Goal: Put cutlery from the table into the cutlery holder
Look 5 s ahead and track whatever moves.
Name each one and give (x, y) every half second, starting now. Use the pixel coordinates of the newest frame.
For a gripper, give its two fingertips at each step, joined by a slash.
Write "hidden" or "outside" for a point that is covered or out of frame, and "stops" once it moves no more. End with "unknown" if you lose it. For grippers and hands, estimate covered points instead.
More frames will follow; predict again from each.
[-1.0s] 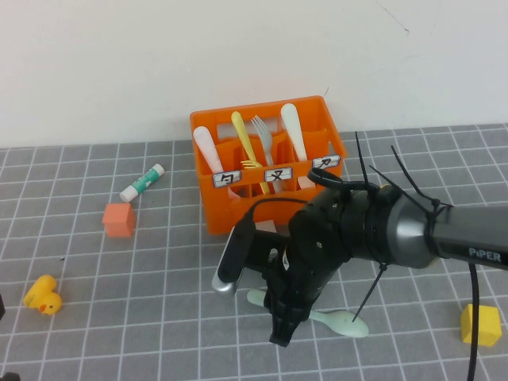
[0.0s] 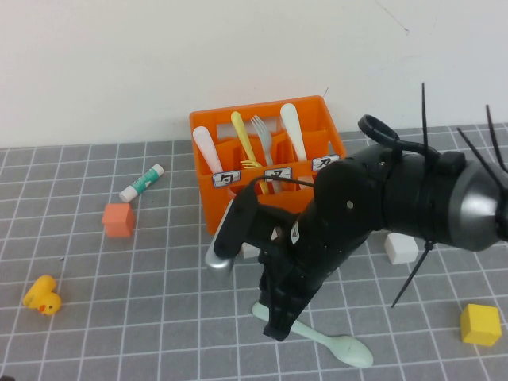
pale green spoon: (315, 335) (315, 335) (315, 334) (314, 333) (302, 301) (264, 239) (275, 90) (252, 91) (229, 92) (209, 108) (218, 148)
robot's right gripper: (264, 301)/(264, 301) (255, 336)/(262, 304) (260, 337)/(264, 315) (263, 335)/(265, 319) (249, 305)/(252, 289) (212, 216)/(220, 200) (232, 31)/(249, 17) (294, 25)/(312, 19) (244, 41)/(260, 37) (194, 66)/(209, 60) (185, 99)/(208, 85)

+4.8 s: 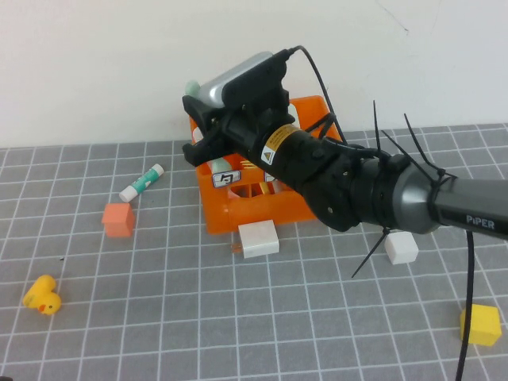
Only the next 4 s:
pale green spoon: (213, 139) (227, 162) stops
robot's left gripper: outside outside outside (12, 296)/(12, 296) (32, 302)/(32, 302) (32, 302)/(32, 302) (23, 350)/(23, 350) outside outside
robot's right gripper: (191, 100)/(205, 93) (188, 58)/(213, 38) outside outside outside outside stops

